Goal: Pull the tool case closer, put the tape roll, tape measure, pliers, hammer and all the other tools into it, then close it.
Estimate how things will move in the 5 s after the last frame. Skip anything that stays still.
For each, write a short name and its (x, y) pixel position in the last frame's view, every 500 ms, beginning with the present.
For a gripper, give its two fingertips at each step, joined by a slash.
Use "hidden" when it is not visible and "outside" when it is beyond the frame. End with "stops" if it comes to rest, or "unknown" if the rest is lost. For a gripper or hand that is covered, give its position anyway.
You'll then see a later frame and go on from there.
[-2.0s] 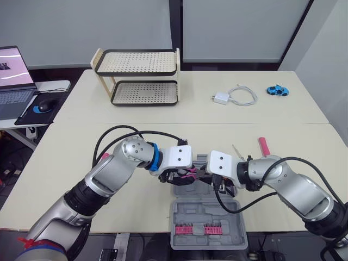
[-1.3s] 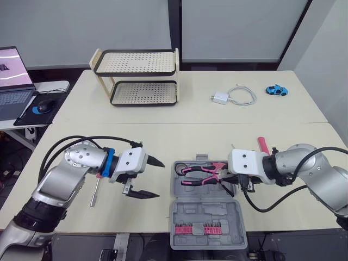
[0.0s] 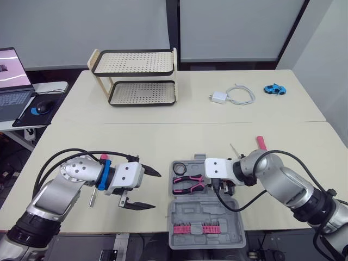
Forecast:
left gripper: (162, 176)/(156, 207) (163, 175)/(158, 206) (164, 175)/(159, 205) (164, 175)/(159, 204) (162, 175)/(158, 205) (158, 179)/(156, 206) (153, 194)/(154, 209) (162, 196)/(161, 206) (170, 197)/(169, 203) (177, 198)/(175, 200) (177, 196)/(175, 197)
right gripper: (207, 184)/(207, 187) (208, 185)/(207, 189) (199, 180)/(198, 184) (187, 179)/(187, 181) (187, 178)/(187, 180) (202, 179)/(202, 181) (243, 195)/(243, 197) (239, 195)/(239, 197) (235, 195)/(236, 197) (232, 196)/(232, 197) (231, 194)/(231, 196)

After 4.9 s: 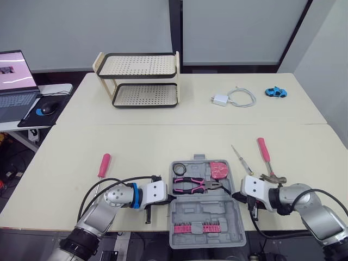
pink and black pliers: (196, 185) (196, 181) (196, 174) (195, 171) (195, 168) stops
grey tool case: (206, 204) (204, 199) (203, 191) (202, 187) (201, 184) stops
black tape roll: (179, 169) (180, 164) (181, 158) (180, 155) stops
pink tape measure: (219, 170) (219, 167) (219, 160) (218, 157) (217, 155) stops
left gripper: (177, 197)/(175, 198) (176, 191)/(175, 193) (177, 183)/(175, 185) (176, 180)/(175, 181) (176, 177)/(175, 178) (176, 177)/(175, 178) (176, 177)/(175, 178) (173, 177)/(172, 179) (152, 176)/(151, 178) (93, 165)/(97, 168) (52, 192)/(76, 194)
right gripper: (231, 195)/(232, 196) (230, 191)/(231, 193) (229, 185)/(229, 187) (228, 181)/(229, 183) (227, 178)/(228, 180) (226, 177)/(227, 179) (226, 176)/(226, 178) (228, 176)/(229, 178) (250, 173)/(250, 175) (303, 169)/(299, 173) (334, 180)/(312, 195)

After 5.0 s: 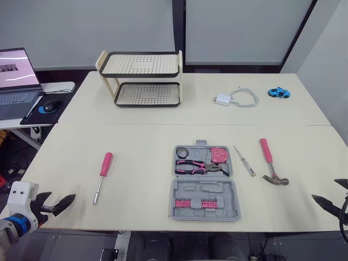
clear tester screwdriver: (243, 160) (243, 160) (243, 160) (243, 160) (243, 160) (243, 160) (243, 160) (244, 165) (251, 182) (249, 185) (246, 186)
left gripper: (52, 192)/(76, 194) (53, 195)/(76, 196) (90, 180)/(107, 191) (126, 166)/(138, 185) (153, 157)/(161, 182) (164, 155)/(171, 182) (175, 153)/(181, 181) (179, 155)/(184, 184) (180, 164)/(183, 195) (180, 166)/(182, 197) (180, 169)/(182, 200)
right gripper: (334, 180)/(312, 195) (334, 178)/(313, 194) (309, 170)/(289, 184) (283, 161)/(264, 175) (264, 156)/(248, 168) (255, 155)/(244, 164) (246, 155)/(240, 161) (243, 163)/(242, 165) (251, 181)/(249, 183) (249, 184)/(246, 185) (246, 184)/(244, 185)

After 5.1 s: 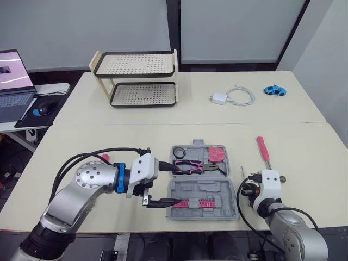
left gripper: (181, 169)/(182, 201) (181, 169)/(182, 201) (181, 169)/(182, 201) (182, 168)/(184, 200) (184, 168)/(186, 200) (185, 168)/(186, 201) (185, 169)/(186, 202) (183, 170)/(184, 203) (183, 171)/(185, 205) (183, 173)/(185, 207) (183, 174)/(185, 208)
right gripper: (246, 184)/(243, 185) (246, 180)/(240, 180) (245, 180)/(238, 182) (245, 181)/(240, 183) (248, 181)/(244, 183) (249, 180)/(245, 180) (250, 176)/(246, 180) (256, 169)/(262, 196) (249, 174)/(256, 192) (242, 180)/(251, 187) (242, 183)/(247, 185)

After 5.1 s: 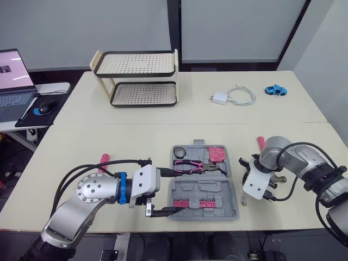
clear tester screwdriver: (245, 187) (257, 174) (265, 201) (258, 192) (251, 187) (247, 188) (246, 187) (248, 186) (254, 179) (252, 175) (219, 181)
left gripper: (183, 174)/(185, 208) (184, 172)/(186, 207) (187, 172)/(187, 204) (188, 173)/(188, 207) (189, 174)/(188, 209) (189, 173)/(188, 208) (190, 173)/(188, 208) (188, 173)/(187, 207) (175, 169)/(174, 202) (163, 167)/(162, 199) (155, 174)/(153, 206)
right gripper: (243, 184)/(247, 185) (254, 171)/(258, 172) (267, 201)/(265, 205) (258, 191)/(256, 194) (251, 186)/(248, 188) (253, 188)/(246, 192) (258, 190)/(248, 195) (255, 188)/(245, 191) (259, 179)/(253, 183) (255, 174)/(253, 178) (220, 180)/(219, 183)

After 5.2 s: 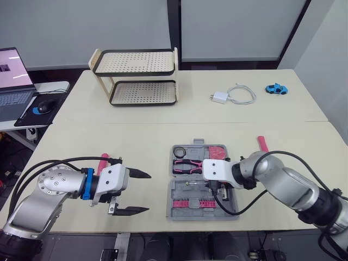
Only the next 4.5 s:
clear tester screwdriver: (206, 183) (200, 184) (195, 184) stops
left gripper: (152, 177)/(150, 209) (153, 178)/(151, 209) (155, 178)/(152, 210) (158, 177)/(156, 209) (160, 177)/(159, 209) (153, 171)/(154, 201) (145, 165)/(149, 193) (137, 160)/(144, 185) (67, 176)/(85, 187) (58, 192)/(77, 200)
right gripper: (206, 182)/(206, 185) (200, 183)/(200, 186) (194, 183)/(194, 186) (193, 182)/(193, 185) (192, 182)/(192, 184) (196, 176)/(196, 178) (199, 170)/(199, 173) (202, 165)/(202, 167) (296, 169)/(292, 174) (334, 184)/(313, 199)

